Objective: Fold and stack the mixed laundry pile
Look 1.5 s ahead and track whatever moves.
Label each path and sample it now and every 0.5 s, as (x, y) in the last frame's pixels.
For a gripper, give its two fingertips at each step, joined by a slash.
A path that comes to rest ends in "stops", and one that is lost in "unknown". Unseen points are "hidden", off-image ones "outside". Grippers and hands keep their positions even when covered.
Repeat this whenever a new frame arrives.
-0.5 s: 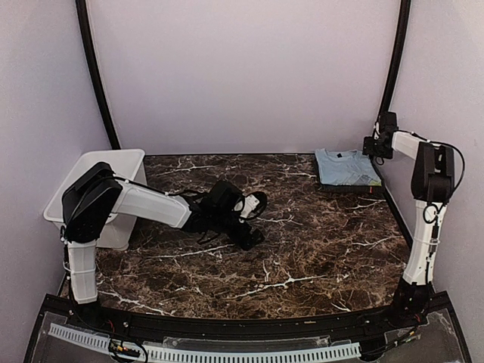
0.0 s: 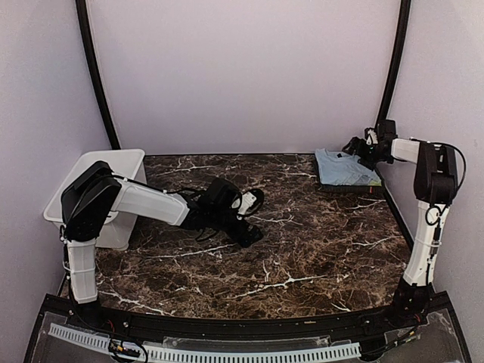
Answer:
left gripper: (262, 234)/(260, 237) (258, 224)/(257, 227) (233, 180)/(232, 183) (198, 142)/(197, 144)
right gripper: (343, 150)/(358, 162) (354, 160)/(367, 174) (353, 136)/(355, 139) (308, 130)/(309, 132)

